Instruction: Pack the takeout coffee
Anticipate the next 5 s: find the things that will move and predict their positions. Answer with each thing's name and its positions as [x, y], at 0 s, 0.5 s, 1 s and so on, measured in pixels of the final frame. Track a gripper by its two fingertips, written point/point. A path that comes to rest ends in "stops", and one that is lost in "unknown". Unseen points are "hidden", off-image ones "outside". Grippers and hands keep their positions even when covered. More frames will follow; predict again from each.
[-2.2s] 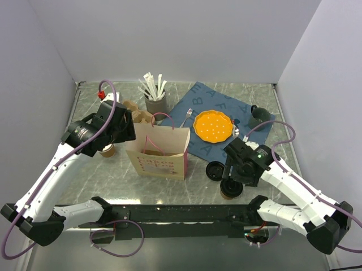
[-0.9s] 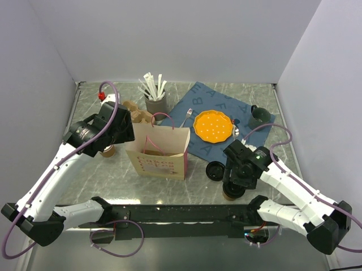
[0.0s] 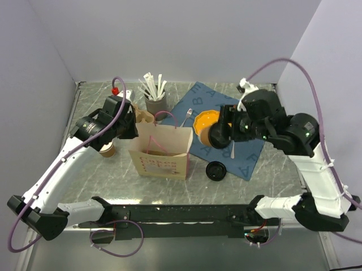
paper bag with pink handles: [161, 151] [169, 154] [170, 160] [170, 163] [169, 165] [170, 166] [171, 167] [171, 167] [172, 165] [174, 163] [176, 162]
brown coffee cup with black lid: [214, 136] [187, 134] hidden hidden hidden hidden hidden hidden hidden hidden hidden
robot's left gripper: [137, 131]/[137, 131] [146, 138]/[146, 138] [134, 143]/[144, 143] [138, 150]/[146, 150] [146, 144]/[146, 144] [144, 146]/[148, 148] [136, 156]/[144, 159] [139, 161]/[145, 163] [143, 161]/[143, 161] [146, 155]/[146, 155] [148, 154]/[148, 154]
robot's right gripper: [213, 133]/[231, 132] [184, 140]/[201, 131] [171, 157]/[186, 144] [165, 173]/[180, 158] [167, 173]/[182, 159] [177, 172]/[190, 156] [176, 174]/[188, 159] [174, 177]/[187, 162] [173, 177]/[186, 163] [176, 175]/[186, 160] [179, 168]/[186, 151]

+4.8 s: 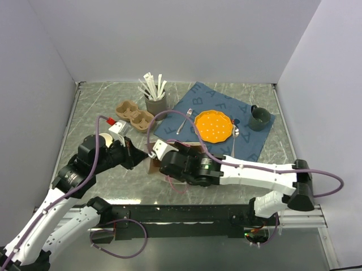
robot's left gripper: [148, 154]/[148, 154] [148, 154]/[148, 154] [147, 158]/[147, 158] [148, 161]/[148, 161] [148, 164]/[148, 164] stops
robot's right gripper: [179, 168]/[187, 152] [183, 167]/[188, 151] [185, 164]/[188, 148] [187, 164]/[190, 147] [186, 164]/[189, 147] [184, 163]/[188, 147] [182, 162]/[186, 146] [180, 163]/[184, 147] [182, 162]/[183, 145] [183, 162]/[184, 146] [185, 163]/[185, 146]

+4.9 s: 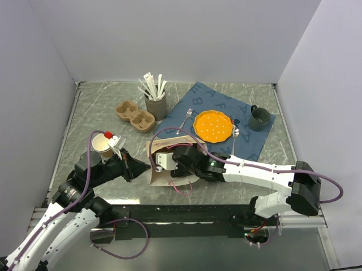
robot's left gripper: [150, 165]/[150, 165] [150, 166]/[150, 166] [150, 166]/[150, 166] [150, 166]/[150, 166] [150, 166]/[150, 166] [151, 166]/[151, 166] [148, 162]/[148, 162] [144, 161]/[144, 161] [141, 165]/[141, 165] [133, 159]/[141, 158] [123, 146]/[137, 144]
robot's right gripper: [185, 162]/[185, 146] [185, 161]/[186, 145] [185, 162]/[186, 146] [185, 163]/[186, 147] [184, 161]/[186, 146] [184, 162]/[186, 146] [182, 167]/[185, 148] [179, 172]/[180, 152] [168, 168]/[170, 149] [162, 163]/[166, 147] [157, 159]/[162, 145]

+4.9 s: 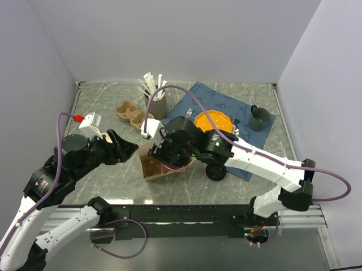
paper bag with pink handles: [169, 159] [170, 159] [169, 158] [167, 156] [167, 155] [166, 152] [164, 151] [166, 154] [164, 152] [163, 149] [163, 148]
robot's left gripper: [125, 146]/[137, 145] [116, 137]/[134, 134] [114, 133]/[134, 129] [121, 137]/[139, 138] [122, 138]/[140, 138] [119, 133]/[137, 134] [117, 133]/[135, 134] [122, 143]/[136, 147] [127, 153]/[139, 155] stops
robot's right gripper: [157, 158]/[163, 143] [153, 150]/[159, 137] [155, 144]/[162, 135] [153, 151]/[160, 141] [153, 151]/[158, 145] [148, 131]/[154, 127] [149, 136]/[155, 133] [149, 139]/[155, 136] [146, 144]/[153, 141] [141, 153]/[148, 149] [145, 154]/[151, 152]

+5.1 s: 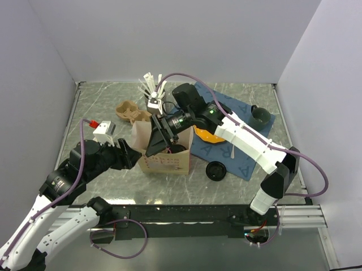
robot's left gripper: [129, 152]/[141, 153] [128, 151]/[141, 153] [127, 145]/[141, 146] [127, 143]/[141, 143] [128, 141]/[142, 142] [129, 140]/[143, 141] [129, 139]/[144, 140] [119, 116]/[139, 117] [123, 93]/[139, 89] [129, 86]/[138, 83] [135, 85]/[140, 83]
robot's right gripper: [146, 155]/[152, 153] [146, 153]/[151, 151] [151, 157]/[154, 156] [157, 161]/[160, 161] [157, 155]/[160, 153] [158, 156]/[160, 156] [158, 154]/[161, 153] [167, 130]/[180, 124] [213, 127]/[230, 124] [211, 121]/[229, 119] [209, 122]/[227, 120]

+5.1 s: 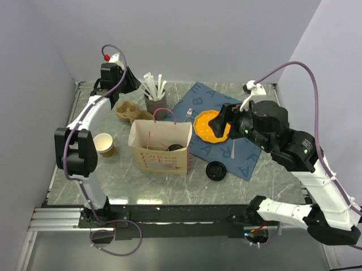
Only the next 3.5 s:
white paper-wrapped straw: [148, 95] [147, 95] [144, 90] [134, 95] [128, 108] [135, 137] hidden hidden
robot's left gripper: [135, 85]/[140, 83] [139, 87]/[139, 87] [134, 79]/[134, 79] [114, 59]/[114, 59] [105, 102]/[105, 102] [124, 123]/[124, 123] [121, 126]/[132, 122] [112, 114]/[129, 112]
robot's right gripper: [210, 122]/[228, 120] [213, 122]/[231, 120] [213, 123]/[232, 120] [220, 129]/[237, 125] [220, 133]/[237, 128] [223, 136]/[240, 131] [218, 143]/[237, 136] [214, 144]/[233, 140]

